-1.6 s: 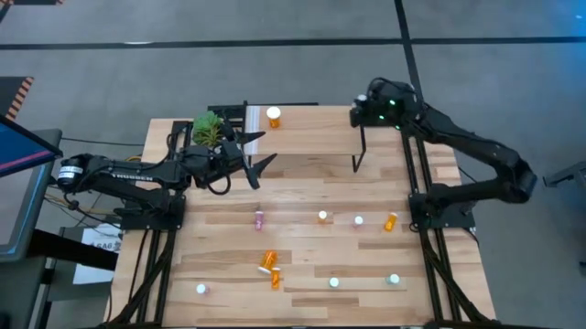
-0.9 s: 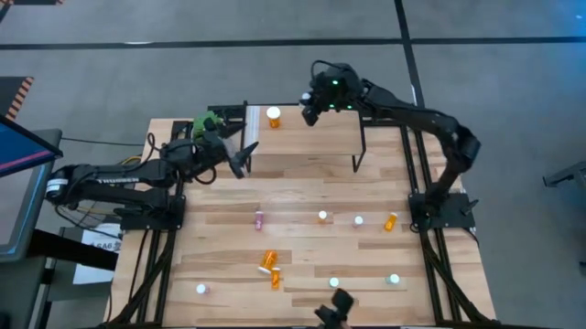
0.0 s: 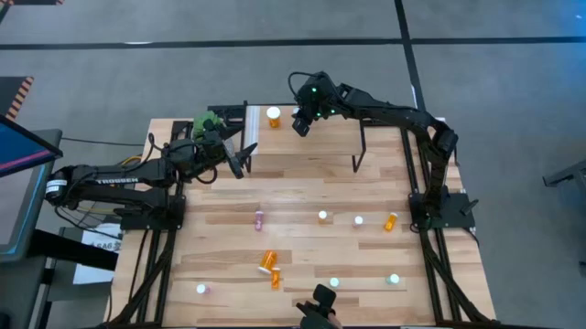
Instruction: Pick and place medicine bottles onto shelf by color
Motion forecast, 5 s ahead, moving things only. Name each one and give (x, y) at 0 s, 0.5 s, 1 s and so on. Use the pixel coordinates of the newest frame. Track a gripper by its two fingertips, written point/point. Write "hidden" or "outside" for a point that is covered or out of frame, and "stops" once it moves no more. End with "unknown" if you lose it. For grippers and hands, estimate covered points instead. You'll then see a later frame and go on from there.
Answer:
robot's left gripper: (246, 126)/(257, 143) (246, 126)/(257, 143) (246, 127)/(257, 143) (252, 135)/(260, 153) (272, 171)/(277, 190) (277, 211)/(282, 231) (261, 249)/(269, 268) (258, 257)/(261, 277) (257, 262)/(268, 279) (257, 261)/(269, 276) (258, 254)/(271, 268)
robot's right gripper: (292, 116)/(295, 111) (290, 119)/(295, 112) (294, 120)/(300, 111) (315, 135)/(321, 124) (330, 166)/(335, 154) (328, 185)/(332, 171) (331, 203)/(334, 188) stops

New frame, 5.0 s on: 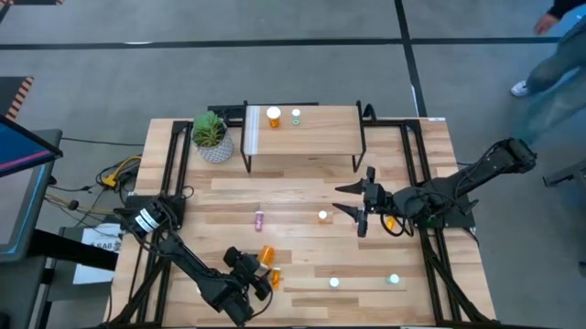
large orange pill bottle: (266, 258) (266, 252) (266, 246) (270, 236) (276, 230) (280, 225) (280, 224) (279, 224) (278, 217) (279, 189) (279, 158)
robot's left gripper: (258, 254)/(271, 268) (258, 257)/(266, 265) (259, 247)/(264, 260) (265, 234)/(266, 249) (272, 226)/(273, 241) (275, 224)/(276, 239) (276, 220)/(276, 235) (275, 221)/(276, 236) (278, 215)/(279, 231) (278, 200)/(281, 215) (278, 152)/(287, 162)
robot's right gripper: (333, 205)/(335, 189) (332, 204)/(335, 189) (332, 207)/(335, 191) (313, 229)/(310, 211) (297, 220)/(296, 204) (296, 221)/(294, 205) (288, 224)/(286, 208) (286, 224)/(285, 209) (286, 224)/(285, 209) (297, 220)/(296, 205) (323, 227)/(321, 209)

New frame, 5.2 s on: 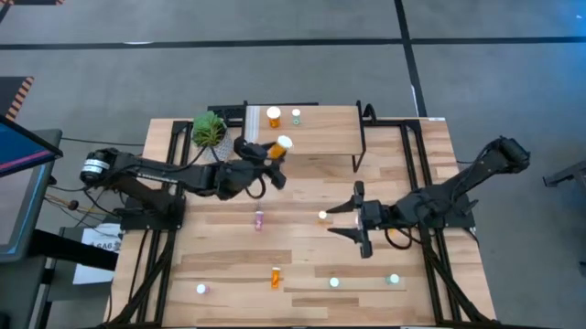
large orange pill bottle: (279, 147) (276, 235) (280, 260) (284, 260) (281, 253) (278, 245) (279, 243) stops
robot's left gripper: (275, 142)/(285, 150) (273, 135)/(282, 142) (273, 200)/(276, 213) (278, 259)/(276, 273) (288, 252)/(287, 270) (271, 233)/(273, 249) (262, 237)/(268, 253) (264, 244)/(273, 259) (267, 246)/(274, 262) (268, 243)/(274, 257) (269, 240)/(276, 254)

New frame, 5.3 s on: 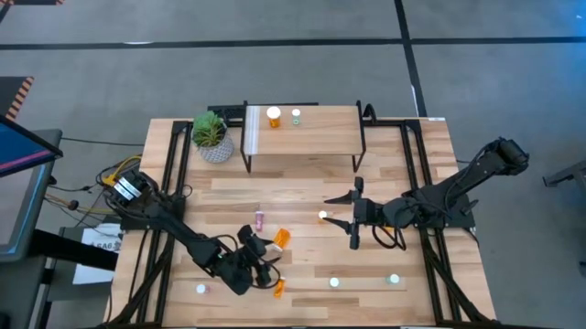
large orange pill bottle: (280, 240) (285, 240) (291, 239) (294, 239) (293, 239) (280, 243) (249, 252) (233, 256) (232, 255) (230, 252) (225, 246)
robot's left gripper: (273, 242)/(280, 256) (271, 242)/(278, 254) (278, 240)/(285, 253) (285, 237)/(292, 251) (304, 231)/(309, 246) (300, 231)/(305, 245) (274, 239)/(278, 256) (230, 243)/(238, 258) (222, 259)/(233, 268) (218, 249)/(229, 259) (214, 248)/(225, 258)

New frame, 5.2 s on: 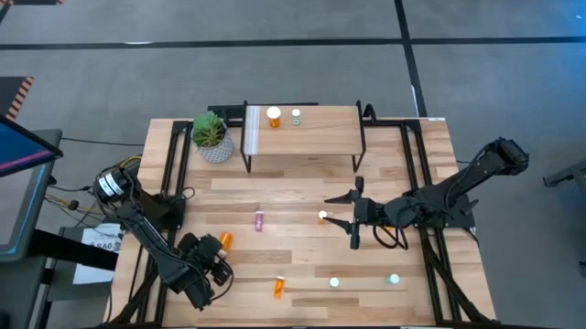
large orange pill bottle: (223, 244) (223, 244) (226, 243) (229, 241) (233, 240) (238, 240) (241, 240) (242, 240) (252, 246) (258, 250) (258, 250)
robot's left gripper: (213, 247)/(224, 258) (212, 242)/(227, 254) (214, 246)/(227, 256) (219, 248)/(225, 254) (222, 245)/(225, 250) (223, 229)/(234, 243) (220, 226)/(229, 237) (225, 223)/(233, 232) (241, 228)/(247, 238) (248, 237)/(252, 247) (234, 226)/(240, 236)
robot's right gripper: (323, 219)/(325, 202) (323, 219)/(325, 202) (323, 219)/(325, 202) (323, 219)/(325, 202) (323, 219)/(325, 202) (323, 219)/(325, 203) (318, 223)/(320, 206) (316, 222)/(317, 206) (315, 226)/(315, 209) (292, 242)/(289, 227) (278, 250)/(271, 238)

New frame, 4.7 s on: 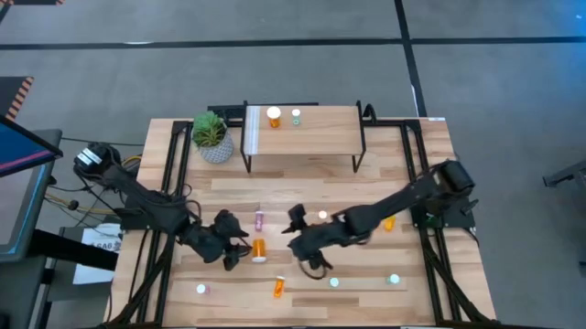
large orange pill bottle: (258, 250) (258, 250) (263, 250) (264, 251) hidden hidden (274, 226) (277, 216) (279, 208) stops
robot's left gripper: (249, 236)/(252, 247) (238, 232)/(244, 242) (261, 235)/(266, 246) (262, 235)/(266, 247) (263, 235)/(267, 247) (256, 224)/(260, 236) (244, 213)/(247, 226) (259, 200)/(266, 217) (268, 192)/(274, 213) (271, 191)/(276, 213) (281, 192)/(286, 214)
robot's right gripper: (287, 246)/(282, 232) (275, 252)/(267, 240) (279, 251)/(270, 242) (278, 256)/(269, 247) (279, 256)/(270, 247) (281, 247)/(276, 238) (280, 232)/(277, 221) (280, 215)/(279, 202) stops

